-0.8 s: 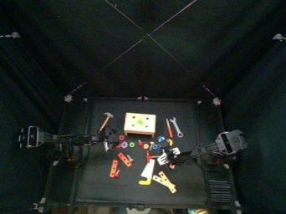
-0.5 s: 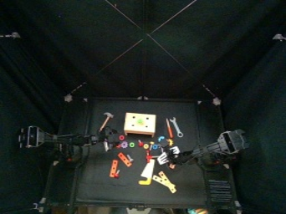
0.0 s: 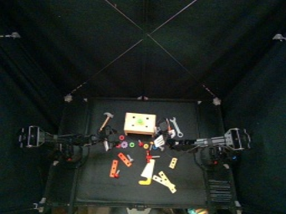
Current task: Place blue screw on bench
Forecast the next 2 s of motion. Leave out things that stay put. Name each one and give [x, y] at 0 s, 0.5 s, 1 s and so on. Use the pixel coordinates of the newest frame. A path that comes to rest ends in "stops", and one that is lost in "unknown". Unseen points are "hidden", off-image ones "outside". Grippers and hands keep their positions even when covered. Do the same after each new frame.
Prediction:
blue screw: [155, 136] [147, 121] [144, 122] stops
robot's right gripper: [157, 135] [149, 123] [145, 123] stops

